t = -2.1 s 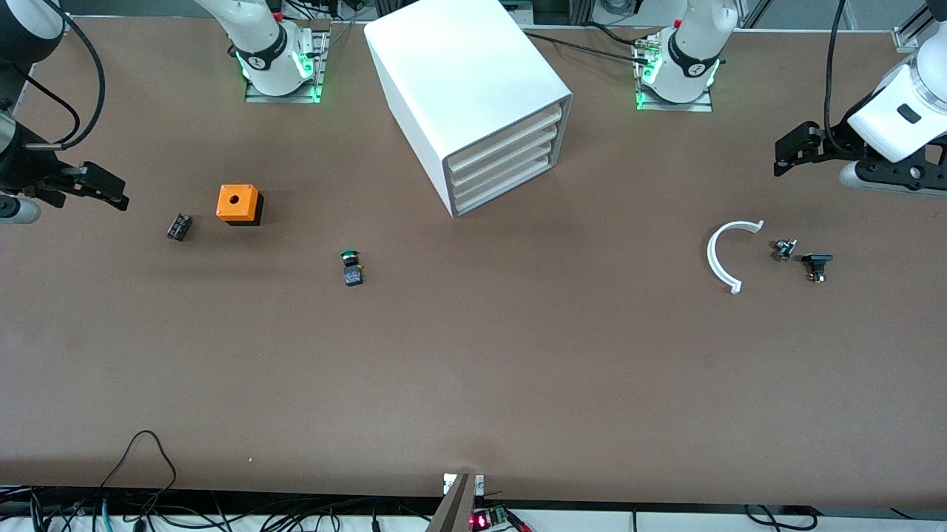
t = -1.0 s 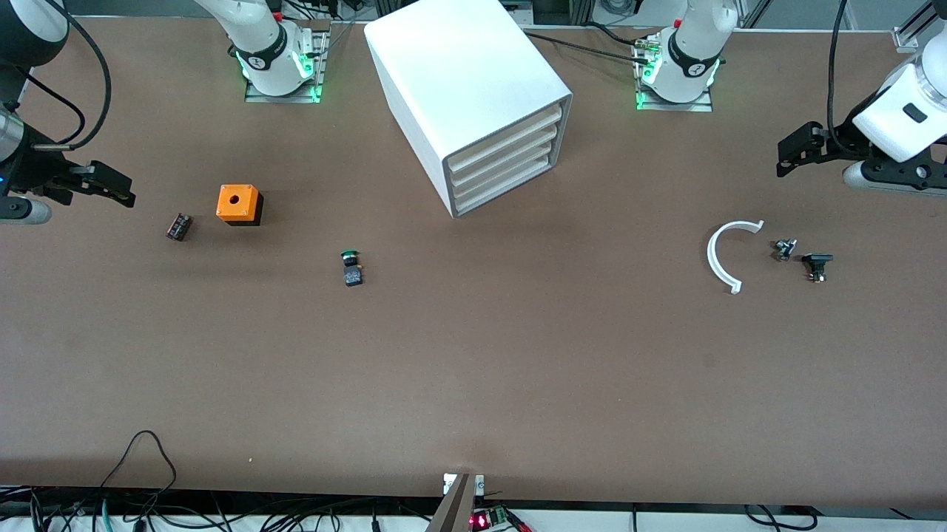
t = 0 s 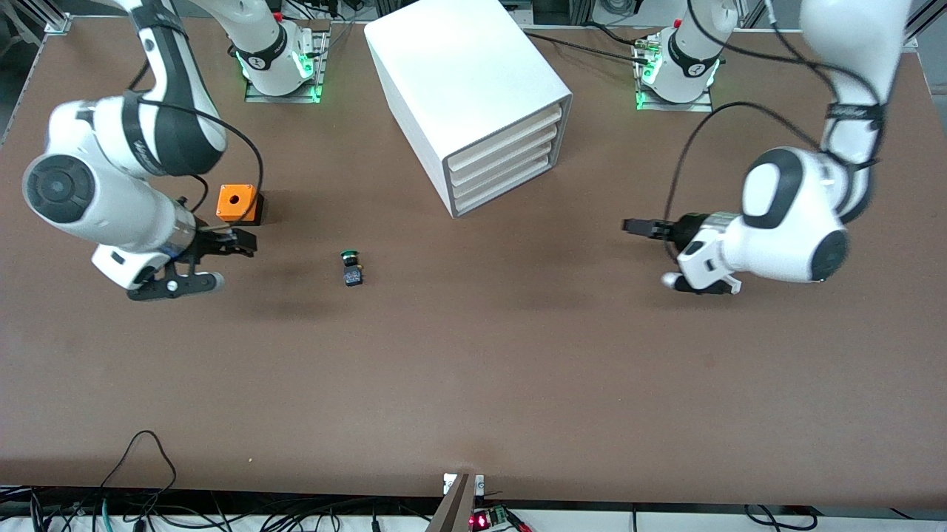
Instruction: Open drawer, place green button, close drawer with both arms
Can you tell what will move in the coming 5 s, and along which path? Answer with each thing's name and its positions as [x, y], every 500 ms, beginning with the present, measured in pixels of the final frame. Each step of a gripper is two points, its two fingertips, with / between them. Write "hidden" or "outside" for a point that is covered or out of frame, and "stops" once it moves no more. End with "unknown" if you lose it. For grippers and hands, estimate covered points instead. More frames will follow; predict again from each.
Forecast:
green button: [352, 267] [352, 267] [352, 267] [352, 267] [352, 267] [352, 267] [353, 268] [355, 275] [383, 271] [450, 233] [505, 211]
white drawer: [482, 152] [482, 152] [482, 152] [482, 152] [494, 165] [519, 200] stops
robot's left gripper: [620, 224]/[653, 228] [525, 194]/[549, 198] [506, 167]/[527, 173] [497, 161]/[513, 165] [514, 186]/[521, 187] [545, 236]/[556, 237] [621, 260]/[647, 270] [753, 233]/[795, 249] [816, 200]/[874, 203] [812, 202]/[871, 201] [800, 201]/[859, 202]
robot's right gripper: [203, 260]/[251, 254] [273, 269]/[316, 258] [308, 275]/[347, 262] [319, 276]/[357, 262] [332, 277]/[368, 264] [337, 276]/[368, 265] [344, 276]/[360, 271] [343, 288]/[360, 281] [383, 286]/[399, 272] [471, 235]/[480, 215] [519, 215]/[519, 195]

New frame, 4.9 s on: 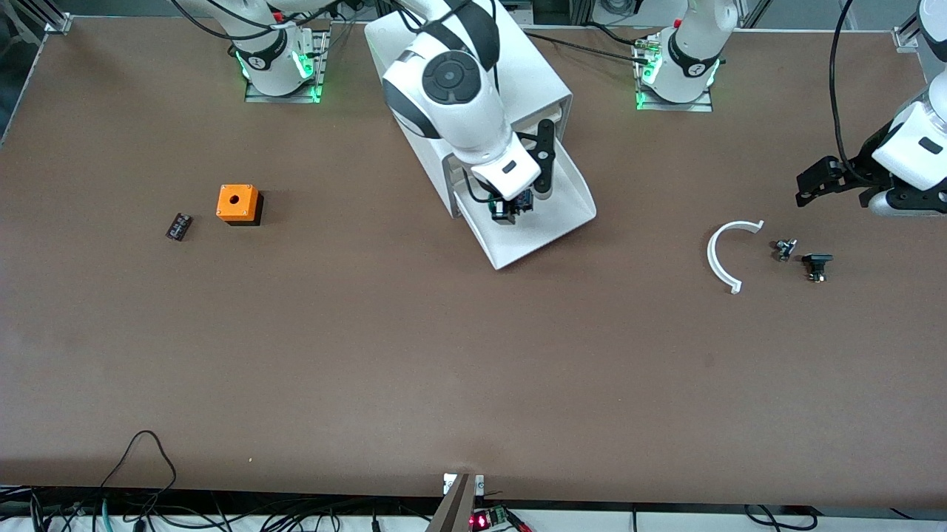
white drawer: [519, 201] [519, 201] [519, 201] [519, 201] [519, 201] [519, 201] [507, 184] [493, 166] [485, 154] stops
robot's left gripper: [800, 201]/[859, 202] [799, 202]/[858, 202] [780, 208]/[837, 209] [779, 208]/[836, 209] [770, 222]/[826, 223] [640, 274]/[683, 269] [563, 278]/[598, 269] [531, 245]/[567, 240] [499, 186]/[536, 189] [517, 209]/[555, 210] [654, 246]/[702, 245]
robot's right gripper: [514, 216]/[516, 196] [520, 217]/[516, 199] [529, 201]/[523, 185] [523, 215]/[514, 189] [527, 229]/[527, 189] [434, 264]/[461, 221] [325, 278]/[378, 261] [200, 275]/[254, 276] [106, 228]/[161, 238] [87, 214]/[144, 218] [91, 190]/[147, 192]

